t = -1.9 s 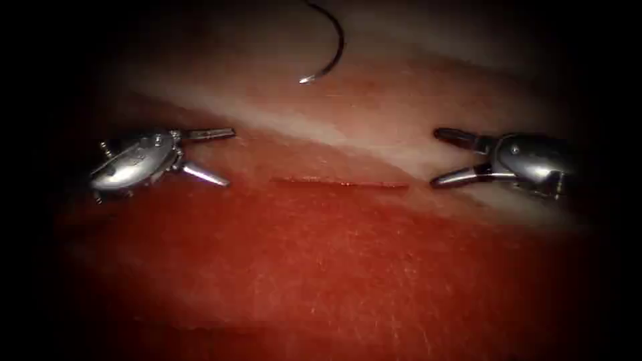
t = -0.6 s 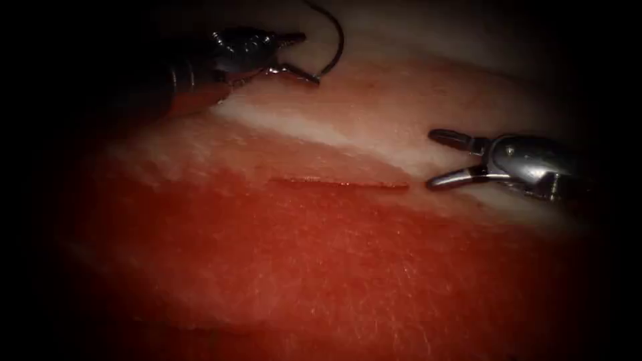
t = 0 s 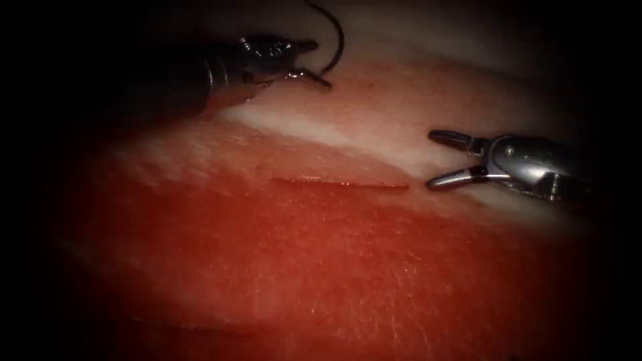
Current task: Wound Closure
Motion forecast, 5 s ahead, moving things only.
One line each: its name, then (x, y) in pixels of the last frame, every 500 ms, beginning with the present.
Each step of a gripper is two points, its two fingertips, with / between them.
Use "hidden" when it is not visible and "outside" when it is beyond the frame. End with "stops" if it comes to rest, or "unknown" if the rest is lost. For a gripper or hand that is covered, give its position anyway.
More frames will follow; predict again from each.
curved suture needle: (332, 44) (332, 44) (334, 42) (332, 42) (321, 66) (321, 97) (332, 114) (336, 121) (338, 126) (338, 131) (342, 142)
left gripper: (318, 44)/(331, 86) (312, 47)/(326, 87) (317, 55)/(326, 82) (310, 73)/(312, 82) (294, 97)/(296, 109) (290, 125)/(291, 138) (297, 139)/(298, 153) (300, 145)/(301, 159) (302, 149)/(303, 163) (300, 146)/(301, 170) (302, 131)/(296, 203)
right gripper: (428, 134)/(426, 185) (428, 134)/(426, 186) (428, 134)/(426, 186) (427, 136)/(425, 188) (416, 128)/(410, 177) (400, 109)/(397, 152) (383, 95)/(382, 134) (362, 89)/(361, 128) (341, 85)/(338, 125) (327, 107)/(325, 124) (337, 115)/(337, 131)

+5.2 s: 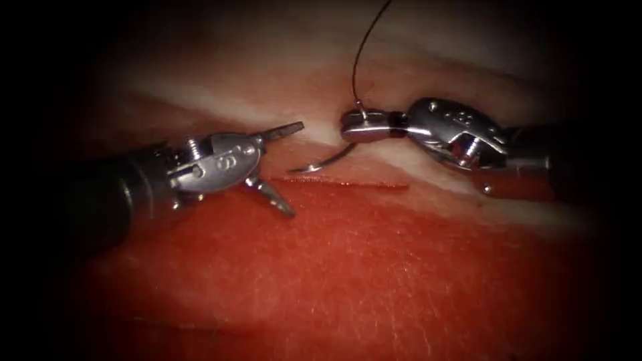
curved suture needle: (343, 146) (343, 144) (333, 143) (323, 143) (321, 141) (326, 135) (328, 127) (328, 120) (329, 112) stops
left gripper: (303, 125)/(294, 216) (312, 114)/(311, 183) (319, 105)/(320, 166) (322, 114)/(324, 170) (330, 149)/(329, 159) (331, 146)/(332, 155) (335, 139)/(335, 148) (339, 131)/(340, 139) (344, 122)/(344, 130) (346, 123)/(346, 131) (333, 105)/(342, 140)
right gripper: (341, 118)/(341, 134) (350, 118)/(350, 135) (343, 124)/(344, 143) (336, 132)/(338, 153) (333, 135)/(335, 155) (335, 99)/(334, 155) (339, 81)/(330, 143) (343, 68)/(326, 129) (348, 55)/(321, 115) (340, 63)/(320, 98) (339, 73)/(330, 92)

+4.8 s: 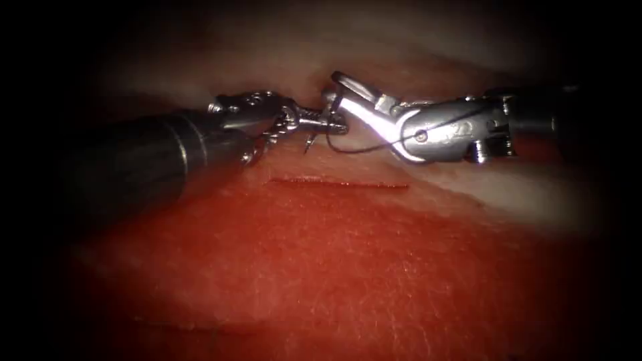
curved suture needle: (327, 114) (341, 111) (341, 122) (342, 133) (342, 144) (334, 137) (328, 138) stops
left gripper: (346, 122)/(346, 131) (313, 79)/(336, 153) (315, 91)/(335, 159) (317, 103)/(333, 165) (319, 114)/(332, 171) (329, 126)/(335, 156) (341, 140)/(341, 148) stops
right gripper: (333, 74)/(323, 94) (349, 71)/(340, 89) (343, 82)/(337, 99) (338, 92)/(335, 109) (332, 102)/(332, 119) (328, 96)/(326, 112) (321, 96)/(320, 113) (329, 75)/(322, 128) (323, 79)/(317, 121) (317, 83)/(311, 113) (319, 80)/(314, 102)

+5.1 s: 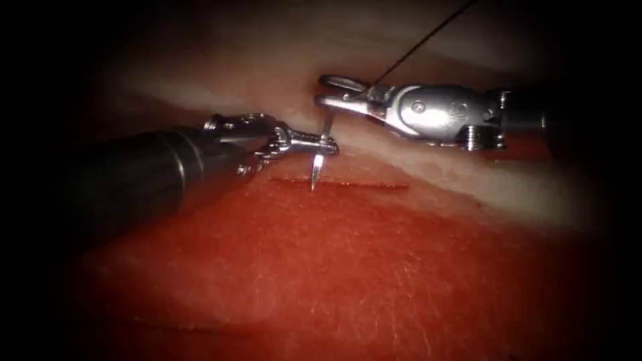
curved suture needle: (327, 134) (336, 130) (333, 129) (330, 128) (322, 118) (320, 114) (314, 117) (311, 129) (308, 142) (306, 157) (304, 171)
left gripper: (336, 143)/(336, 151) (305, 103)/(326, 164) (302, 141)/(313, 182) (299, 179)/(300, 199) (317, 203)/(316, 220) (314, 205)/(313, 222) (312, 204)/(311, 223) (311, 202)/(310, 222) stops
right gripper: (320, 79)/(315, 100) (333, 79)/(328, 99) (328, 82)/(323, 101) (322, 84)/(318, 103) (311, 79)/(309, 97) (307, 78)/(306, 96) (301, 83)/(299, 100) (297, 97)/(296, 114) (293, 110)/(292, 127) (291, 124)/(289, 140) (289, 138)/(287, 154)

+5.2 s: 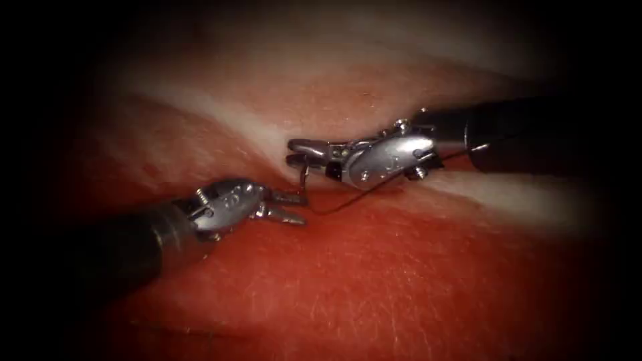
curved suture needle: (303, 176) (301, 189) (301, 197) (310, 180) (316, 163) (319, 156) (320, 151) (319, 144) (316, 138) (306, 138) (306, 136)
right gripper: (288, 144)/(286, 160) (286, 162)/(284, 176) (287, 175)/(286, 188) (298, 157)/(297, 171) (302, 137)/(301, 151) (305, 128)/(304, 143) (306, 123)/(305, 138) (309, 113)/(308, 129) (307, 103)/(306, 121) (289, 97)/(290, 114) (288, 87)/(287, 101)

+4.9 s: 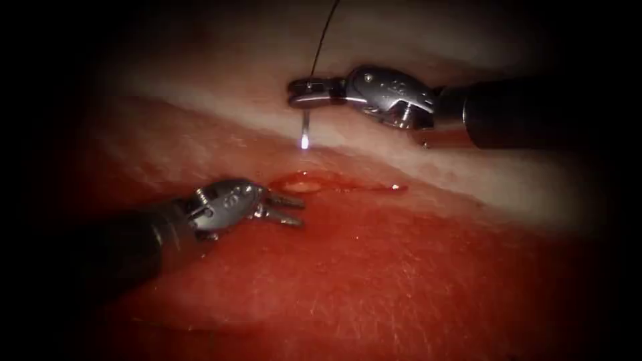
curved suture needle: (306, 136) (304, 136) (303, 138) (302, 147) (303, 163) (305, 171) (305, 162) stops
left gripper: (304, 205)/(303, 224) (304, 205)/(303, 224) (304, 205)/(303, 224) (304, 205)/(302, 224) (302, 209)/(301, 224) (303, 212)/(302, 224) (304, 203)/(300, 221) (300, 203)/(299, 223) (301, 204)/(297, 227) (301, 205)/(295, 231) (302, 207)/(293, 235)
right gripper: (288, 87)/(288, 101) (286, 88)/(286, 102) (284, 91)/(283, 104) (281, 105)/(281, 118) (283, 131)/(283, 145) (285, 140)/(290, 159) (281, 118)/(289, 149) (279, 119)/(279, 131) (290, 112)/(292, 126) (302, 104)/(305, 121) (311, 98)/(316, 116)

